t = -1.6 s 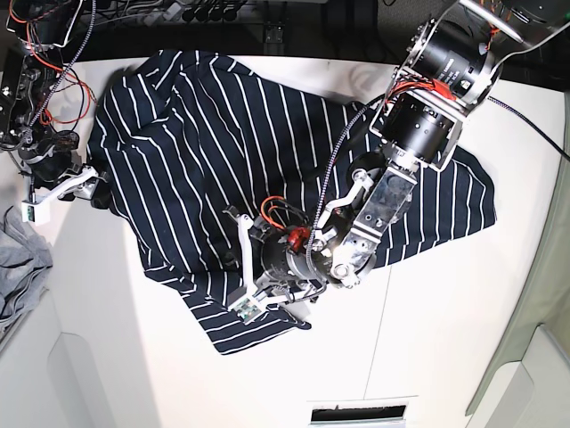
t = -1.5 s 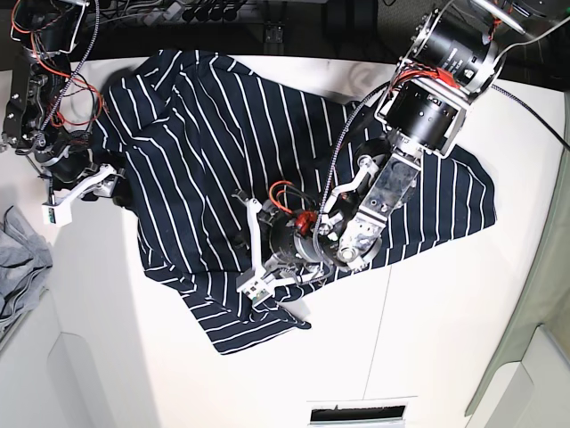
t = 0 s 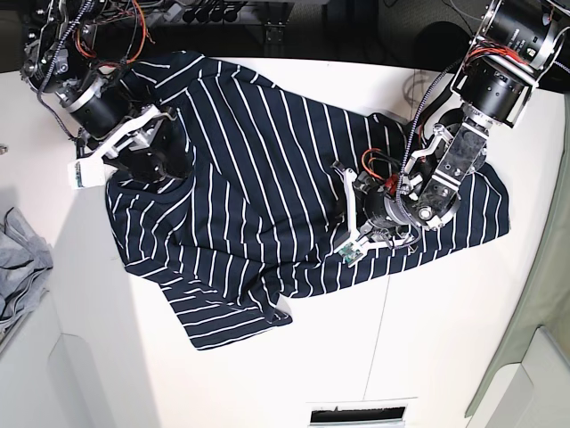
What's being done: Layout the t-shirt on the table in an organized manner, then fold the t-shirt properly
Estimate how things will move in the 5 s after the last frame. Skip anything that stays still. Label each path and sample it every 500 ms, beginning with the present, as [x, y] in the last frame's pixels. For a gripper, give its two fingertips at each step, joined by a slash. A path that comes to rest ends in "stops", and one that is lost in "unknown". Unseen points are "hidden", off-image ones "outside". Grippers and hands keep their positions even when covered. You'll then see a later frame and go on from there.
robot's left gripper: [340, 220]/[328, 207] [350, 217]/[337, 204] [452, 225]/[437, 220] [492, 174]/[475, 173] [462, 150]/[443, 150] [462, 159]/[440, 158] [504, 154]/[481, 151] [552, 169]/[530, 166] [466, 159]/[448, 156] [446, 163]/[422, 159] [441, 166]/[439, 166]
robot's right gripper: [180, 182]/[154, 184] [109, 175]/[86, 170] [88, 155]/[69, 149] [96, 148]/[72, 142] [109, 141]/[85, 137] [110, 142]/[86, 137] [110, 141]/[86, 137] [110, 141]/[86, 136] [111, 140]/[87, 135] [174, 122]/[146, 125] [193, 122]/[190, 123]

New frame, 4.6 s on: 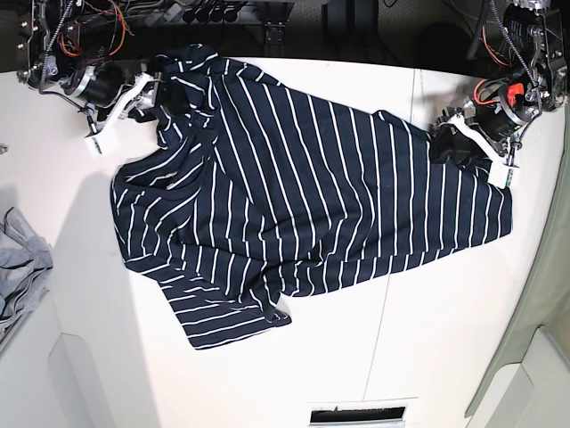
navy striped t-shirt: [280, 194] [283, 190] [285, 173] [292, 152] [295, 186] [297, 236] [298, 259] [297, 259] [297, 261] [287, 232] [267, 206]
robot's left gripper: [446, 167]/[425, 164] [447, 171]/[446, 171] [505, 180]/[504, 179] [536, 160]/[534, 159] [515, 281]/[514, 281] [438, 317]/[419, 313] [489, 241]/[473, 243] [478, 209]/[461, 210] [441, 213]/[439, 213] [512, 272]/[510, 272] [462, 240]/[461, 239]
robot's right gripper: [186, 117]/[158, 121] [190, 118]/[186, 118] [144, 91]/[140, 93] [159, 47]/[155, 49] [103, 249]/[99, 251] [116, 296]/[88, 292] [126, 210]/[100, 207] [169, 202]/[140, 203] [175, 215]/[173, 216] [130, 221]/[128, 222] [119, 242]/[98, 243]

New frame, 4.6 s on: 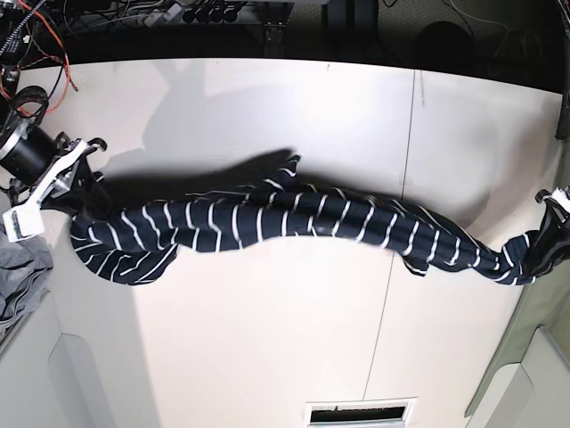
navy striped t-shirt: [285, 225] [263, 202] [260, 202] [261, 202] [263, 205] [270, 202] [265, 177] [281, 217] [275, 228] [267, 227] [267, 227]
robot's left gripper: [525, 278]/[524, 277] [461, 231]/[458, 230] [475, 233]/[468, 232] [475, 233]/[468, 231] [475, 233]/[468, 231] [479, 236]/[478, 236] [516, 203]/[515, 202] [522, 255]/[521, 254] [526, 284]/[525, 283] [476, 179]/[475, 179] [479, 185]/[478, 184]
robot's right gripper: [107, 227]/[105, 228] [121, 226]/[99, 226] [142, 173]/[121, 171] [179, 191]/[156, 190] [169, 199]/[168, 199] [151, 228]/[149, 228] [90, 172]/[89, 172] [114, 241]/[113, 241] [111, 284]/[110, 285] [130, 158]/[116, 157] [147, 172]/[123, 169]

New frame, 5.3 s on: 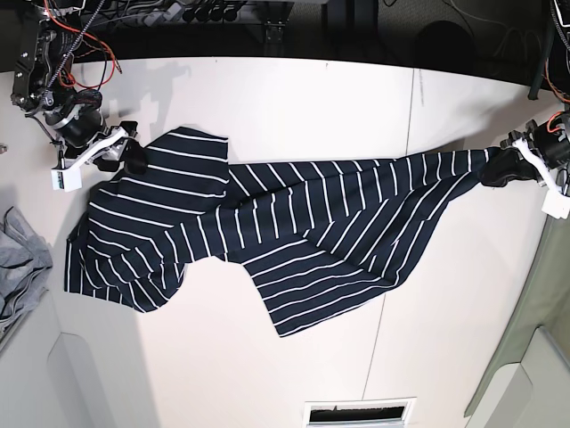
navy striped t-shirt: [267, 227] [269, 229] [270, 230] [265, 210] [259, 177] [264, 165] [265, 163] [265, 163] [265, 164] [271, 166] [279, 169]
robot's left gripper: [481, 185]/[480, 185] [485, 193]/[484, 192] [488, 194]/[487, 193] [514, 198]/[513, 198] [506, 141]/[505, 141] [519, 155]/[508, 154] [473, 242]/[457, 235] [335, 265]/[334, 265] [331, 273]/[331, 273] [373, 273]/[373, 272] [437, 265]/[436, 265]
robot's right gripper: [141, 176]/[118, 173] [157, 194]/[133, 192] [161, 175]/[160, 175] [110, 157]/[109, 157] [70, 99]/[69, 99] [73, 126]/[51, 126] [72, 189]/[54, 183] [108, 166]/[108, 166] [109, 155]/[109, 155] [105, 123]/[105, 122] [92, 121]/[92, 121]

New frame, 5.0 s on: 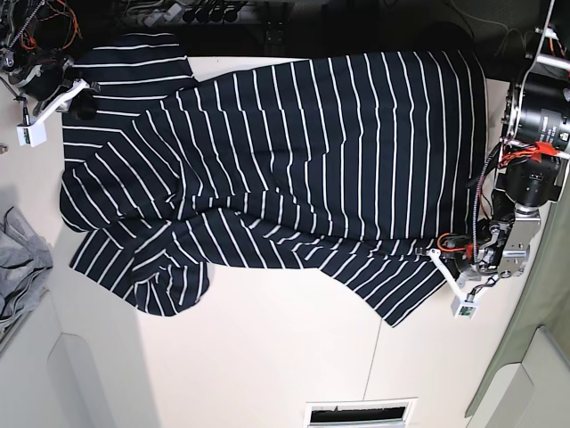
navy striped t-shirt: [279, 169] [286, 172] [286, 172] [288, 172] [295, 173] [293, 170] [289, 160] [286, 158] [285, 158] [282, 164] [278, 175]
robot's left gripper: [437, 265]/[436, 265] [456, 261]/[456, 261] [436, 302]/[436, 302] [363, 277]/[362, 277] [366, 273]/[366, 273] [388, 285]/[387, 285] [421, 290]/[421, 290] [398, 308]/[397, 308] [372, 251]/[371, 251] [362, 194]/[360, 193] [361, 190]/[359, 189]
robot's right gripper: [92, 121]/[92, 121] [92, 120]/[92, 120] [68, 168]/[68, 168] [120, 195]/[120, 195] [118, 146]/[118, 146] [105, 115]/[105, 115] [87, 100]/[87, 100] [81, 176]/[64, 172] [131, 244]/[105, 248] [144, 242]/[143, 242] [152, 387]/[133, 392]

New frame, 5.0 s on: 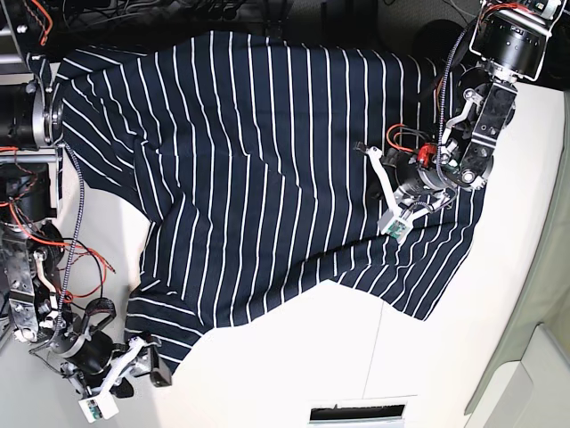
navy striped t-shirt: [278, 176] [278, 174] [278, 174] [279, 174] [276, 174] [271, 174] [267, 174] [267, 174] [264, 174] [257, 174] [244, 177]
robot's left gripper: [361, 190]/[359, 188] [364, 186]/[363, 185] [368, 191]/[367, 190] [368, 191]/[366, 190] [369, 192]/[367, 191] [369, 192]/[367, 190] [355, 215]/[353, 214] [354, 213]/[352, 212] [354, 213]/[352, 211] [371, 215]/[369, 214] [372, 242]/[370, 240]
robot's right gripper: [159, 390]/[131, 397] [144, 266]/[114, 267] [126, 216]/[100, 211] [149, 203]/[147, 203] [85, 223]/[84, 222] [47, 219]/[31, 214] [51, 234]/[37, 227] [104, 232]/[75, 233] [87, 215]/[78, 214] [52, 223]/[51, 223] [54, 228]/[53, 228]

